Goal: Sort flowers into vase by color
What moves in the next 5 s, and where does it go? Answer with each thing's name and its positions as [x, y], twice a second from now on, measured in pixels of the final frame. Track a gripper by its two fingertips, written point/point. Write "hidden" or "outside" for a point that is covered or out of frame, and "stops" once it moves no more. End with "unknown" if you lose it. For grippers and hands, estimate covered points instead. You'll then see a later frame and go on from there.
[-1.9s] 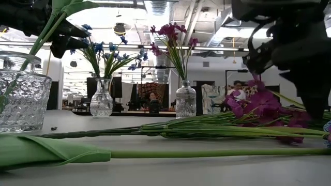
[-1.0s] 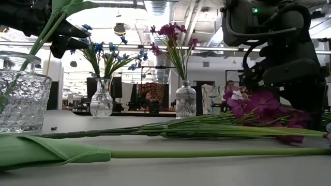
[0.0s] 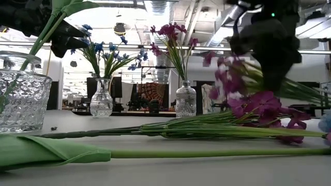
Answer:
purple flower bunch: [263, 83] [246, 42] [220, 18] [202, 10] [196, 12] [195, 21] [192, 30] [191, 34] [190, 38] stops
robot's right gripper: [270, 94]/[271, 95] [237, 47]/[238, 48] [213, 10]/[214, 11] outside [190, 3]/[191, 4] [191, 17]/[192, 17] [188, 27]/[189, 28] [187, 35]/[189, 36] [190, 44]/[196, 49] [207, 49]/[211, 52] [222, 44]/[225, 47]

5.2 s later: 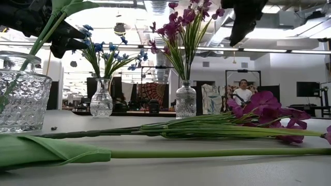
purple flower bunch: [212, 126] [212, 126] [212, 126] [212, 126] [212, 126] [212, 126] [212, 126] [212, 126] [213, 116] [206, 86] [191, 59]
robot's left gripper: [86, 47]/[84, 38] [86, 47]/[84, 38] [86, 47]/[84, 38] [86, 47]/[84, 38] [86, 47]/[84, 38] [86, 47]/[84, 39] [86, 48]/[83, 40] [86, 48]/[83, 40] [86, 48]/[84, 40] [87, 45]/[85, 36] [88, 35]/[85, 23]
robot's right gripper: [230, 41]/[231, 46] [239, 15]/[236, 29] outside/[224, 12] [205, 41]/[199, 59] [196, 100]/[191, 106] [196, 112]/[190, 115] [200, 140]/[193, 136] [201, 145]/[196, 141] [198, 127]/[197, 126] [190, 94]/[190, 94] [180, 64]/[180, 64]

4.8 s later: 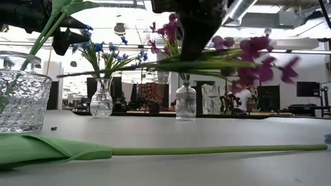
purple flower bunch: [199, 63] [178, 52] [173, 54] [169, 53] [165, 53] [161, 52] [158, 51] [158, 51] [159, 50] [159, 50] [160, 48]
robot's left gripper: [88, 39]/[86, 28] [90, 39]/[85, 27] [104, 41]/[100, 27] [108, 46]/[104, 32] [118, 52]/[114, 38] [119, 61]/[114, 46] [119, 54]/[113, 38] [118, 49]/[117, 47] stops
robot's right gripper: [185, 72]/[184, 73] [171, 58]/[171, 58] [168, 59]/[168, 59] [177, 60]/[176, 60] [165, 55]/[165, 54] [162, 54]/[161, 54] [158, 54]/[158, 53] [158, 54]/[158, 53] [158, 54]/[158, 53] [158, 52]/[156, 50] [162, 28]/[160, 27]

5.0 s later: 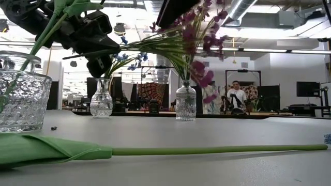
purple flower bunch: [191, 40] [191, 40] [192, 40] [192, 41] [192, 41] [190, 41] [188, 41] [185, 42] stops
purple flower bunch: [160, 48] [165, 27] [171, 3] hidden hidden hidden hidden hidden hidden [159, 0] [159, 0]
robot's left gripper: [118, 48]/[118, 48] [123, 35]/[123, 35] [128, 13]/[128, 13] [130, 2]/[129, 1] outside outside outside outside outside outside outside
robot's right gripper: [162, 28]/[160, 27] outside outside outside/[245, 8] [231, 4]/[230, 17] outside/[206, 2] outside outside outside outside outside

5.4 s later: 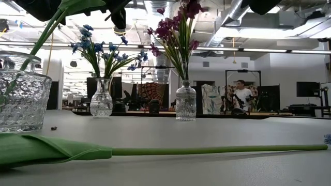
purple flower bunch: [158, 0] hidden hidden hidden hidden hidden [222, 25] [216, 28] [210, 30] [205, 32] [204, 33]
robot's right gripper: outside outside outside outside outside [229, 28]/[229, 29] [213, 34]/[213, 35] [208, 38]/[209, 39] [206, 28]/[207, 29] [202, 27]/[203, 28] [202, 30]/[202, 31]

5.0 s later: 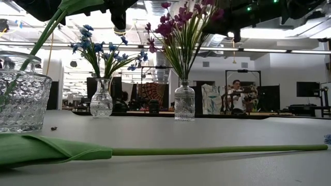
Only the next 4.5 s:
purple flower bunch: [186, 41] [186, 41] [187, 41] [188, 41] [188, 41] [189, 41] [195, 41] [200, 41] stops
purple flower bunch: [204, 33] [201, 38] [198, 43] [197, 47] [197, 47] [198, 47] [208, 46] [213, 47] [214, 49] [213, 51]
purple flower bunch: [173, 53] [175, 54] [176, 54] [178, 54] [178, 54] [178, 54] [184, 53] [189, 53] [190, 54] [191, 55]
embossed glass bottle vase: [185, 101] [186, 101] [188, 101] [190, 101] [190, 101] [190, 101] [194, 101] [199, 101] [201, 101] [202, 101]
robot's right gripper: [202, 30]/[202, 31] [199, 36]/[200, 36] [193, 53]/[194, 54] [193, 55]/[194, 56] [191, 54]/[195, 57] [203, 50]/[208, 55] [226, 42]/[228, 47] [236, 37]/[236, 44] [236, 50]/[237, 52] [233, 71]/[234, 71]

